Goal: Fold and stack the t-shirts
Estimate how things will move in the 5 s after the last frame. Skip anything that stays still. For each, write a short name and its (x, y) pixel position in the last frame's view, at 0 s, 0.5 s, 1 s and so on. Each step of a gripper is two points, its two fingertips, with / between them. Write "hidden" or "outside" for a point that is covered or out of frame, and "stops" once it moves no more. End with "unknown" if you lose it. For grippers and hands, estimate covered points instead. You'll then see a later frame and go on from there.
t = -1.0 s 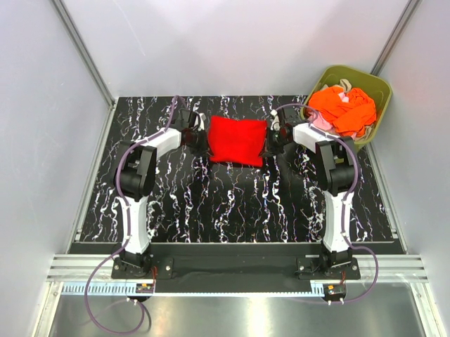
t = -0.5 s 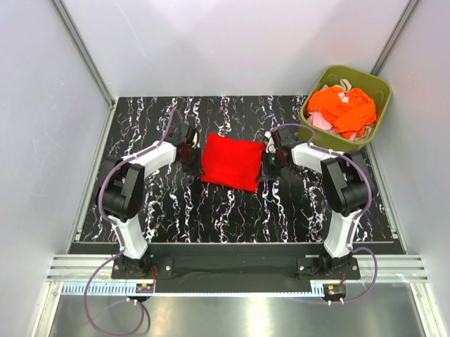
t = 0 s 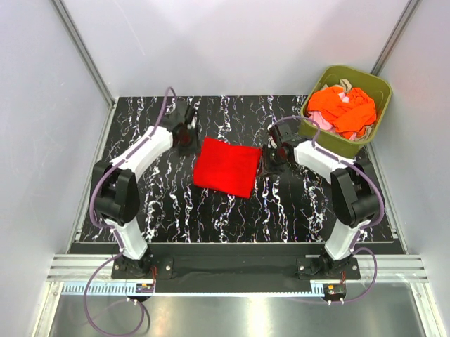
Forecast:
folded red t-shirt: (227, 167) (227, 165) (226, 163) (226, 163) (225, 162) (224, 161) (224, 161) (224, 161) (205, 153) (168, 134) (146, 122)
robot's left gripper: (189, 156)/(198, 155) (208, 143)/(215, 143) (201, 140)/(209, 139) (198, 147)/(207, 145) (194, 177)/(202, 175) (193, 152)/(205, 150) (193, 159)/(203, 158) (203, 158)/(203, 158) (181, 149)/(181, 149) (137, 132)/(137, 132) (117, 120)/(121, 118)
robot's right gripper: (259, 176)/(263, 176) (254, 153)/(255, 153) (264, 150)/(266, 151) (246, 164)/(253, 166) (245, 180)/(249, 181) (242, 163)/(247, 164) (245, 163)/(251, 164) (249, 156)/(256, 156) (251, 158)/(257, 159) (250, 158)/(256, 159) (248, 157)/(254, 157)

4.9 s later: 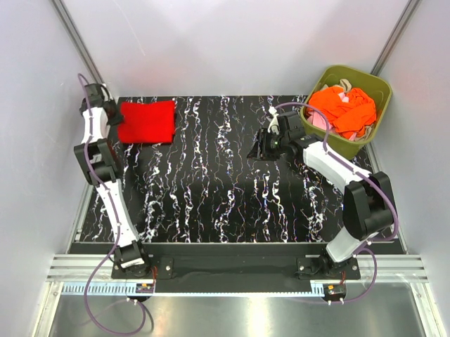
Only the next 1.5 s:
robot's left gripper: (121, 122)/(123, 121) (119, 120)/(128, 116) (178, 128)/(187, 127) (185, 160)/(204, 168)
robot's right gripper: (248, 157)/(254, 158) (247, 155)/(253, 156) (254, 148)/(272, 151) (276, 151)/(296, 157)

